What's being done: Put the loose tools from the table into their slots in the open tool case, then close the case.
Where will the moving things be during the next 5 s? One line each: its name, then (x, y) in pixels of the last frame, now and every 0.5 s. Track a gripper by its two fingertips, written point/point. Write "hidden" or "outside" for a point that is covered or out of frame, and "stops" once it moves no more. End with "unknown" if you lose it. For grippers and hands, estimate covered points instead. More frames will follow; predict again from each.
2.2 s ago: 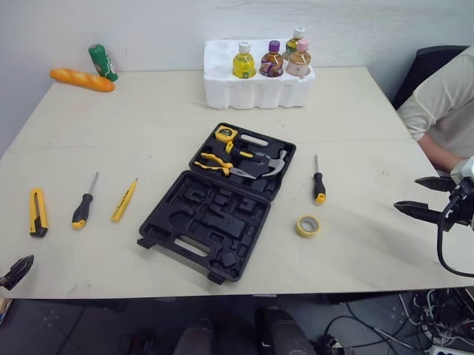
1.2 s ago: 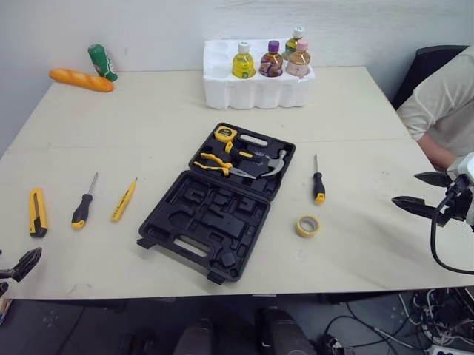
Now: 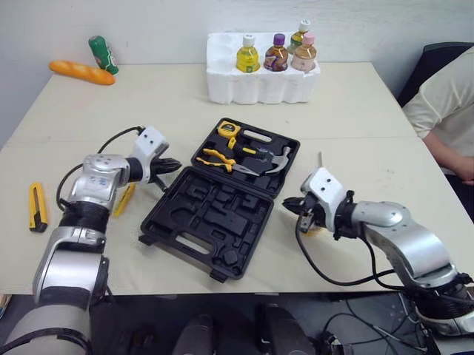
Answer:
black tool case: (223, 198) (227, 198) (227, 206) (226, 212) (225, 209) (224, 209) (224, 210) (224, 212) (224, 212) (227, 212) (229, 212)
black and yellow screwdriver: hidden hidden hidden (84, 198) (84, 198) (85, 199) (86, 201) (87, 202) (87, 201) (91, 198) (99, 197)
left gripper: (181, 166)/(180, 163) (193, 166)/(191, 162) (187, 183)/(186, 179) (181, 195)/(180, 191) (180, 194)/(179, 189) (127, 211)/(124, 208) (62, 234)/(55, 233) (24, 246)/(10, 246) (89, 216)/(55, 215) (101, 208)/(71, 209) (105, 208)/(87, 207)
right gripper: (282, 204)/(284, 200) (278, 202)/(280, 198) (278, 197)/(281, 193) (276, 195)/(278, 191) (274, 193)/(275, 189) (323, 197)/(333, 189) (384, 202)/(407, 190) (418, 201)/(447, 183) (342, 185)/(357, 155) (276, 209)/(278, 165) (274, 207)/(276, 163)

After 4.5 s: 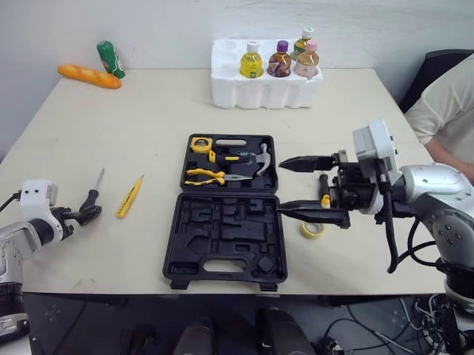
black and yellow screwdriver: (91, 198) (99, 197) (127, 183) (186, 177) (223, 200) (224, 201) (219, 199) (218, 199) (220, 199) (221, 201) (216, 202)
yellow utility knife: hidden hidden hidden (46, 203) (46, 203) (46, 203) (47, 202) (48, 201) (50, 201) (56, 200) (48, 206)
left gripper: (101, 208)/(71, 209) (105, 208)/(87, 207) (127, 196)/(119, 189) (174, 188)/(173, 178) (203, 205)/(208, 196) (205, 205)/(211, 196) (207, 209)/(212, 194) (216, 193)/(217, 186) (221, 196)/(221, 193) (225, 200)/(224, 197) (219, 206)/(220, 198)
right gripper: (276, 209)/(278, 165) (274, 207)/(276, 163) (279, 211)/(282, 168) (292, 223)/(299, 182) (297, 231)/(310, 193) (297, 233)/(313, 196) (295, 232)/(311, 194) (291, 232)/(307, 196) (290, 231)/(306, 195) (292, 231)/(308, 196) (300, 229)/(316, 196)

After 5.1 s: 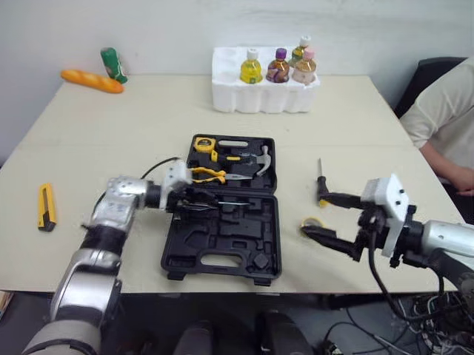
black and yellow screwdriver: (322, 184) (327, 186) (328, 185) (327, 185) (325, 183) (327, 180) (297, 175) (262, 186) (240, 208) (235, 212) (235, 213)
yellow voltage tester pen: hidden (139, 196) (136, 197) (134, 197) (131, 197) (128, 198) stops
left gripper: (218, 208)/(218, 198) (94, 241)/(68, 240) (60, 243)/(24, 243) (148, 225)/(125, 204) (224, 216)/(224, 179) (239, 212)/(249, 175) (207, 224)/(208, 189) (176, 234)/(171, 200) (159, 236)/(154, 202) (160, 232)/(156, 199) (163, 228)/(159, 194)
right gripper: (301, 229)/(318, 196) (365, 212)/(391, 191) (382, 206)/(410, 189) (338, 199)/(369, 188) (308, 193)/(337, 187) (316, 194)/(334, 189) (299, 192)/(310, 183) (273, 199)/(281, 189) (255, 214)/(258, 206) (235, 210)/(237, 192) (229, 210)/(231, 203)

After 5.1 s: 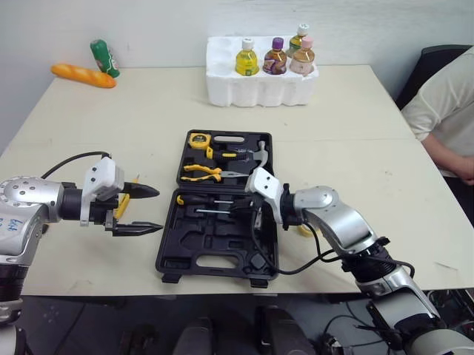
black tool case: (222, 208) (222, 208) (225, 208) (228, 208) (227, 208) (230, 208) stops
black and yellow screwdriver: (211, 200) (211, 200) (214, 200) (217, 200) (216, 200) (218, 199) stops
black and yellow screwdriver: (235, 213) (235, 213) (238, 213) (240, 213) (238, 213) (241, 213) stops
yellow voltage tester pen: (126, 198) (127, 198) (131, 197) (134, 195) (133, 195) (135, 194) (162, 189) (201, 198) (208, 213) (213, 216) (213, 217)
yellow utility knife: (39, 208) (39, 207) (44, 205) (50, 202) (48, 203) (52, 201) (58, 197) hidden (52, 198) stops
yellow tape roll: (310, 226) (310, 227) (313, 227) (315, 228) (314, 227) (317, 229) (320, 230) stops
left gripper: (164, 227)/(160, 193) (165, 226)/(156, 197) (113, 239)/(92, 224) (56, 248)/(23, 246) (108, 223)/(79, 214) (141, 205)/(122, 200) (158, 197)/(154, 190) (186, 206)/(189, 194) (193, 217)/(196, 206) (200, 220)/(203, 209) (209, 217)/(213, 193)
right gripper: (229, 211)/(230, 206) (246, 199)/(248, 194) (306, 201)/(317, 191) (378, 212)/(401, 192) (346, 215)/(359, 184) (293, 227)/(293, 181) (286, 237)/(286, 192) (297, 257)/(300, 214) (301, 262)/(308, 221) (302, 262)/(311, 222) (300, 258)/(309, 219)

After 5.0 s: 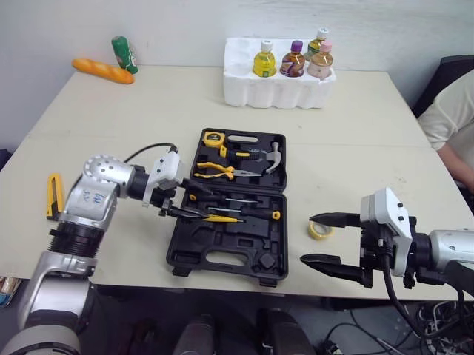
black tool case: (233, 207) (232, 207) (225, 205) (226, 205) (225, 205) (224, 205) (223, 206) (224, 205) (225, 205) (227, 206) (229, 207)
black and yellow screwdriver: (222, 199) (221, 199) (215, 198) (216, 197) (216, 197) (214, 197) (212, 197) (213, 197) (214, 197) stops
black and yellow screwdriver: (245, 212) (244, 212) (238, 210) (238, 211) (237, 211) (235, 211) (234, 211) (235, 211) (236, 211) (238, 212) (240, 212)
yellow voltage tester pen: (213, 217) (212, 218) (205, 216) (205, 216) (205, 216) (203, 216) (202, 217) (203, 217) (204, 217) stops
yellow utility knife: (54, 197) (54, 198) (49, 203) (52, 203) (52, 203) (50, 204) (49, 205) (114, 206) (196, 206) (206, 219) (216, 231)
left gripper: (209, 217)/(213, 193) (212, 217)/(212, 210) (201, 224)/(197, 209) (77, 241)/(49, 242) (51, 235)/(23, 239) (56, 223)/(35, 226) (61, 210)/(46, 213) (116, 213)/(108, 206) (184, 220)/(182, 202) (193, 232)/(200, 208) (203, 243)/(218, 214)
right gripper: (300, 258)/(309, 219) (297, 259)/(306, 220) (315, 236)/(330, 204) (388, 217)/(413, 198) (387, 216)/(404, 192) (364, 220)/(368, 186) (342, 223)/(332, 180) (342, 235)/(335, 189) (347, 248)/(347, 203) (337, 254)/(340, 209) (326, 259)/(333, 216)

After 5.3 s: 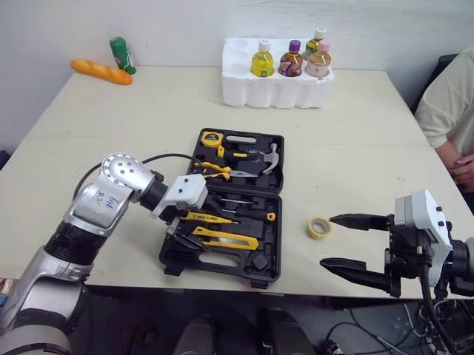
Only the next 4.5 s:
yellow tape roll: (319, 229) (319, 229) (319, 229) (319, 229) (317, 228) (315, 227) (316, 228) (304, 235) (285, 245) (265, 256)
left gripper: (209, 250)/(228, 218) (213, 241)/(224, 211) (216, 232)/(219, 204) (179, 218)/(168, 196) (158, 216)/(146, 190) (220, 233)/(225, 190) (230, 237)/(237, 191) (227, 242)/(235, 196) (215, 248)/(224, 204) (203, 254)/(212, 212)
right gripper: (320, 262)/(329, 220) (326, 257)/(338, 219) (332, 252)/(346, 217) (368, 248)/(389, 220) (387, 251)/(403, 221) (337, 253)/(334, 218) (321, 243)/(320, 224) (304, 249)/(301, 234) (287, 267)/(280, 245) (269, 284)/(259, 256)

